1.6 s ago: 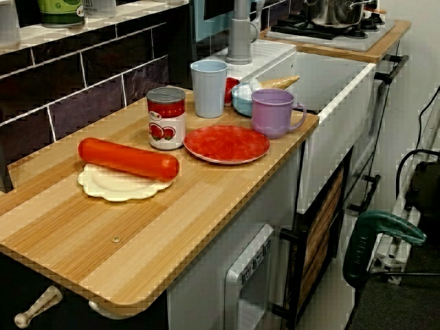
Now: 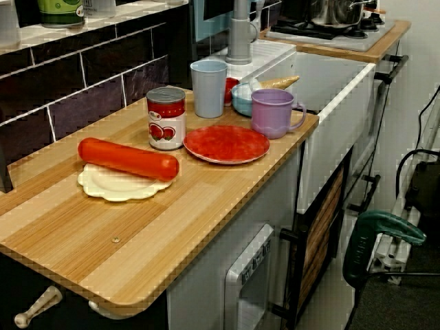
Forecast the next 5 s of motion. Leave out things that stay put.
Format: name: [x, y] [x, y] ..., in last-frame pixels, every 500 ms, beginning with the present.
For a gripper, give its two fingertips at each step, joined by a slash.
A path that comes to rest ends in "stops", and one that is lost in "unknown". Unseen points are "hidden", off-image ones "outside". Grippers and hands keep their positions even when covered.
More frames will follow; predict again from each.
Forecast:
purple mug: [274, 113] [274, 113] [274, 113] [274, 113] [274, 113] [274, 113] [274, 113] [274, 113] [273, 113] [271, 112] [261, 108]
black gripper: outside outside [270, 69]/[281, 60] [267, 77]/[279, 68] [268, 87]/[280, 77] [272, 99]/[283, 88] [265, 106]/[276, 96] [259, 114]/[270, 103] [256, 123]/[267, 111] [257, 124]/[263, 117] [251, 120]/[253, 117]

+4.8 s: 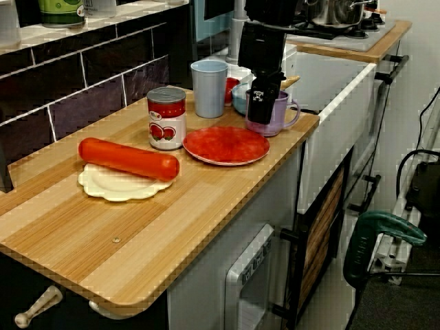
purple mug: [269, 111] [249, 104] [229, 97] [212, 94] [207, 111] [202, 129] [199, 148] [196, 165] [194, 169] [193, 174] [192, 178]
black gripper: [258, 122]/[261, 120] [239, 116]/[241, 113] [219, 110]/[221, 107] [202, 109]/[204, 106] [196, 127]/[198, 124] [190, 145]/[192, 142] [185, 165]/[188, 161] [182, 181]/[185, 176] [179, 180]/[185, 168] [176, 178]/[184, 160] [173, 177]/[184, 153]

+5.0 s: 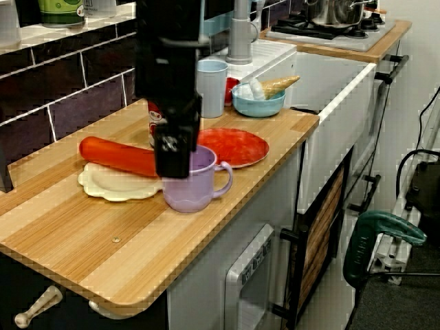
red and white tomato can: [166, 118] [166, 113] [166, 107] [166, 103] [166, 103] [166, 103] [166, 103] [165, 103] [162, 102] [159, 102] [158, 102]
black gripper: [173, 177]/[184, 153] [173, 158]/[184, 141] [174, 139]/[184, 129] [176, 124]/[186, 120] [188, 124]/[196, 120] [200, 124]/[206, 120] [199, 117]/[204, 112] [194, 111]/[199, 106] [187, 114]/[191, 109] [180, 117]/[184, 113] [193, 112]/[200, 101]

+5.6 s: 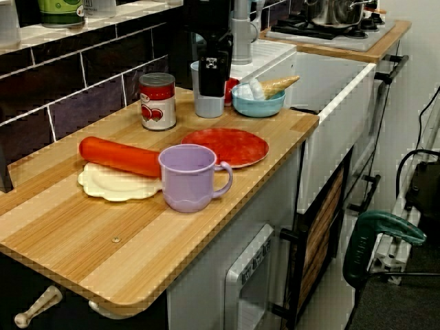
light blue cup: [209, 88] [209, 88] [209, 88] [209, 88] [209, 88] [209, 88] [209, 88] [209, 88] [211, 85] [214, 79] [213, 69]
black gripper: [212, 96]/[218, 80] [216, 77]/[220, 64] [218, 67]/[220, 55] [217, 69]/[218, 57] [215, 71]/[216, 59] [213, 74]/[213, 62] [212, 81]/[212, 69] [211, 85]/[211, 78] [212, 84]/[212, 80] [215, 77]/[215, 74] [213, 67]/[213, 64]

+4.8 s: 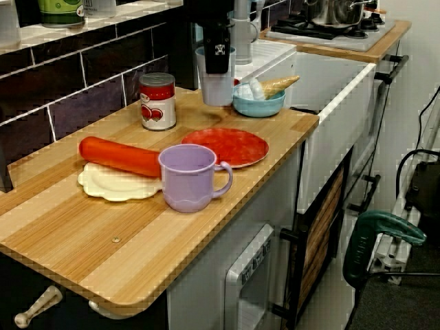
light blue cup: [217, 75] [208, 60] [191, 52] [161, 53] [142, 63] [134, 69] [130, 79] [135, 95] [137, 103] [140, 108] [143, 113]
black gripper: [217, 73]/[217, 69] [209, 59]/[209, 56] [192, 51]/[192, 48] [162, 53]/[163, 49] [142, 62]/[143, 58] [133, 67]/[134, 64] [129, 78]/[130, 74] [134, 94]/[135, 91] [138, 100]/[138, 97] [140, 103]/[141, 100] [143, 107]/[144, 103]

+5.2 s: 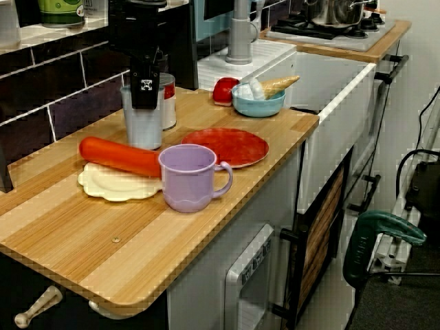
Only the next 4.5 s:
black gripper: [144, 108]/[145, 105] [148, 114]/[145, 100] [146, 102]/[143, 87] [151, 88]/[149, 73] [183, 83]/[183, 69] [215, 78]/[218, 65] [247, 73]/[253, 60] [261, 74]/[265, 62] [269, 77]/[273, 66] [271, 84]/[274, 72]

